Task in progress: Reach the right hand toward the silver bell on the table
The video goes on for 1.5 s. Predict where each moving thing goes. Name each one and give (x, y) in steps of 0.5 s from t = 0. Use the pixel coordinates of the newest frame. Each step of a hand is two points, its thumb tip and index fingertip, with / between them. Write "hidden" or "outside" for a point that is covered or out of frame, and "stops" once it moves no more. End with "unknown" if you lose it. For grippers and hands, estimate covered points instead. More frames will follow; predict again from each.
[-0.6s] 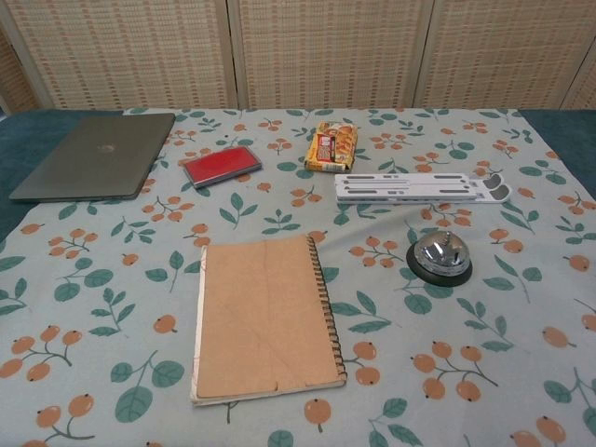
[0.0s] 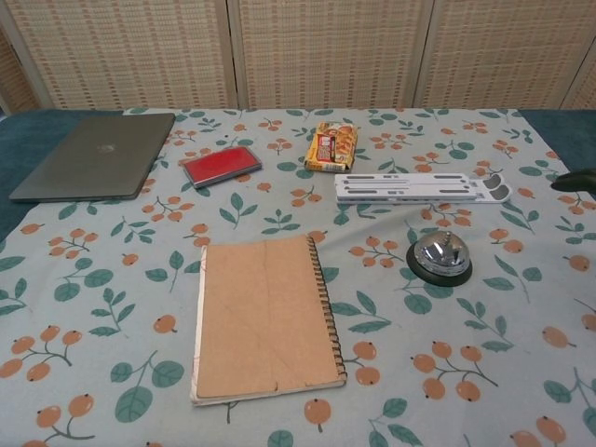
right robot hand: (594, 237)/(552, 186) (490, 238)/(428, 202) (457, 238)/(402, 206) (467, 231)/(412, 193)

